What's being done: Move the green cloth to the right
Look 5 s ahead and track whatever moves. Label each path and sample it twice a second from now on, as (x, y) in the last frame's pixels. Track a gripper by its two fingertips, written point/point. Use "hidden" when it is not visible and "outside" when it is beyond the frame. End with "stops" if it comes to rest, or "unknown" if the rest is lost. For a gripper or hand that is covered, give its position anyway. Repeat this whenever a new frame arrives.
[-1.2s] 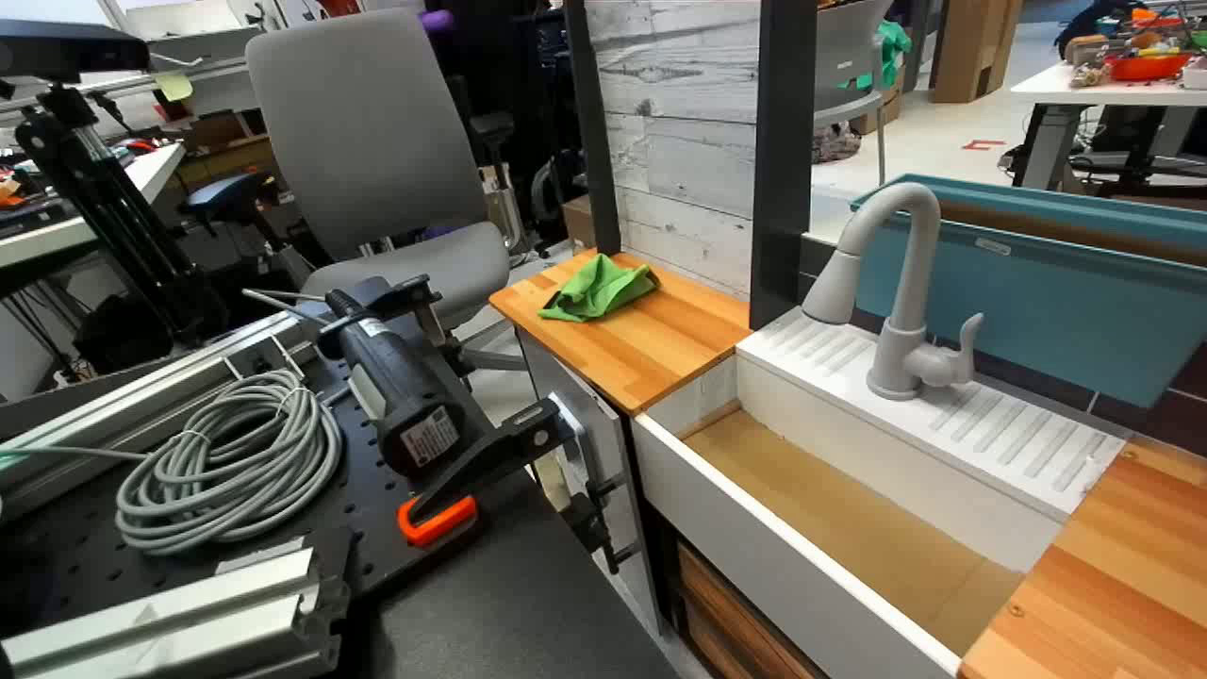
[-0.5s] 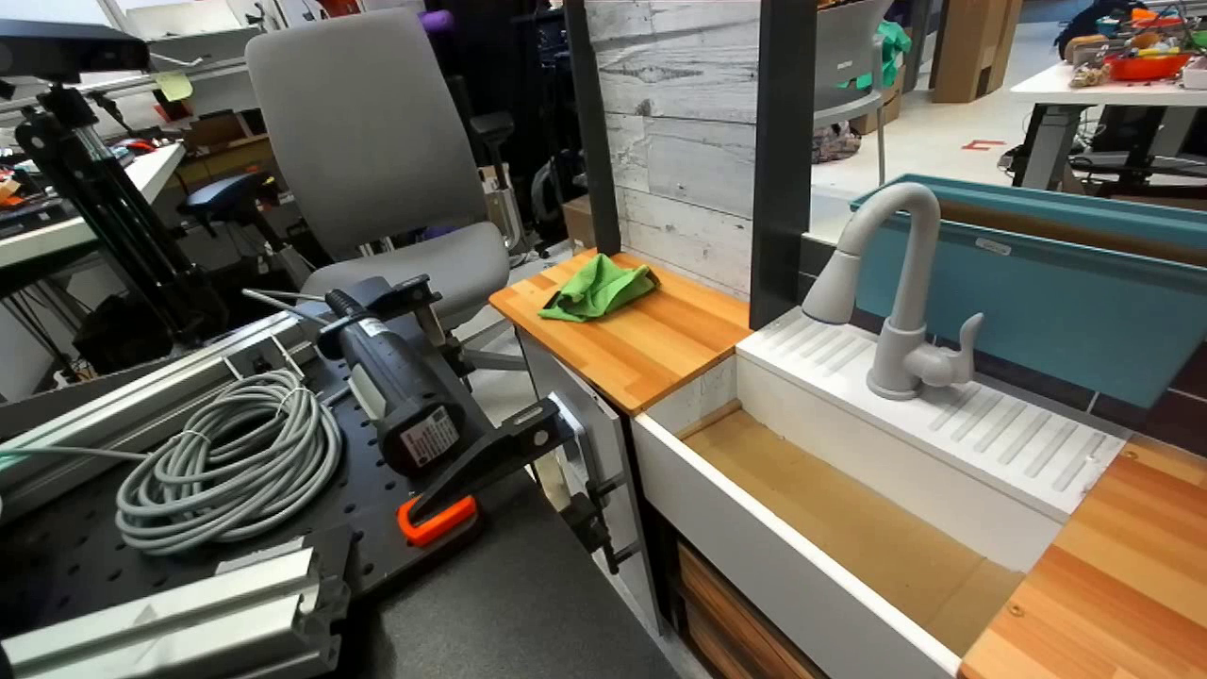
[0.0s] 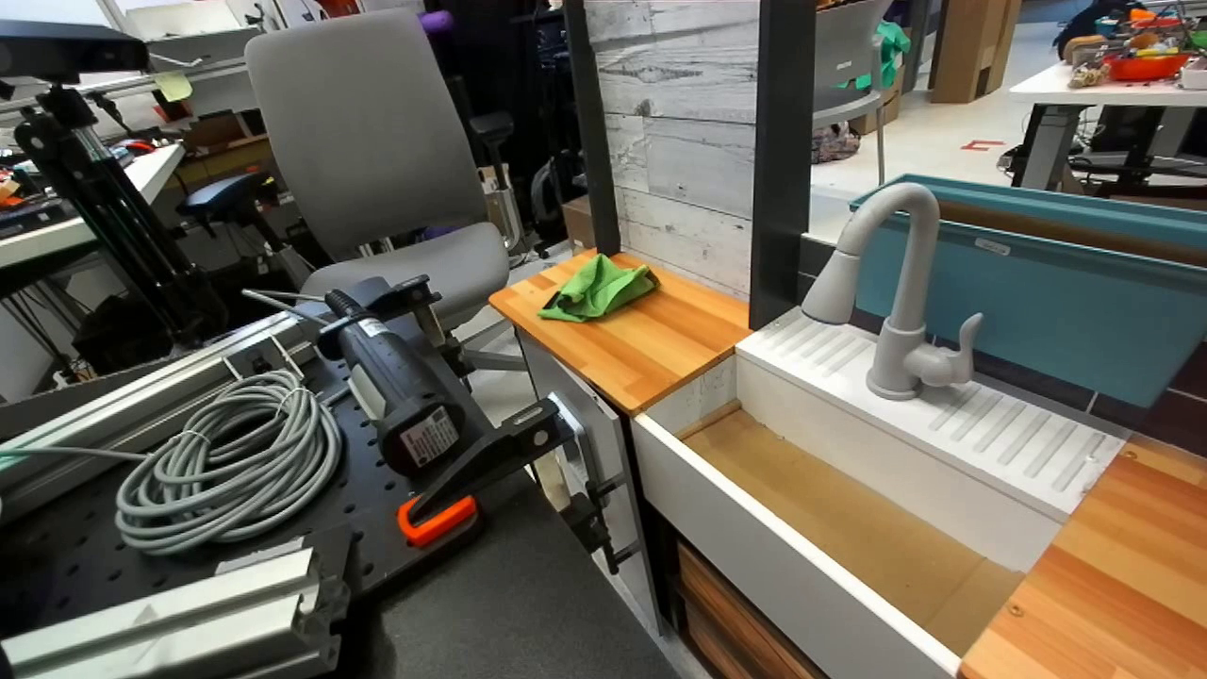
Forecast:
green cloth: (598, 289) (598, 289) (598, 289) (598, 289) (598, 289) (598, 289) (598, 289) (600, 291) (603, 298) (617, 309) (647, 333)
gripper: outside (453, 53)/(436, 49) (532, 170)/(513, 149) (550, 202)/(533, 181) (566, 234)/(548, 212) (579, 282)/(562, 258) (590, 281)/(573, 257) (607, 286)/(590, 262) (618, 301)/(601, 277) (635, 317)/(618, 291) (672, 349)/(656, 318)

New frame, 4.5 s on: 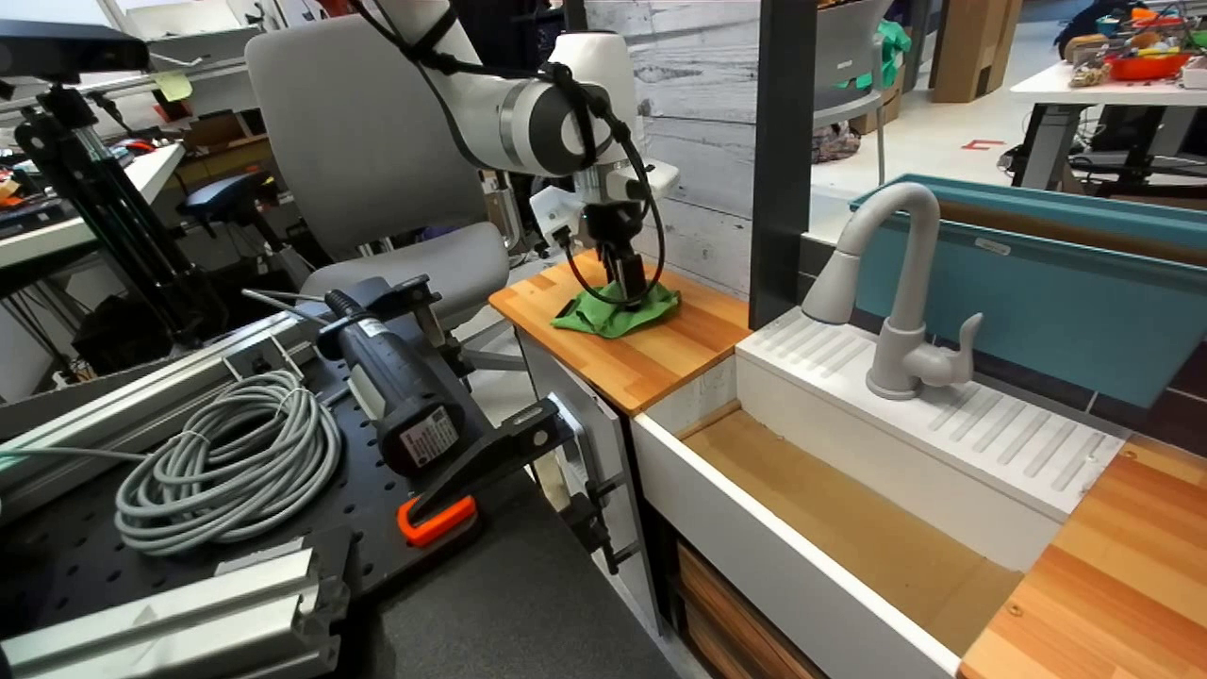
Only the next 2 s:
green cloth: (615, 307) (645, 331) (660, 344) (649, 343) (643, 341)
gripper: (633, 315)/(616, 289) (670, 346)/(654, 315) (680, 381)/(665, 345) (658, 353)/(645, 317) (610, 293)/(598, 256)

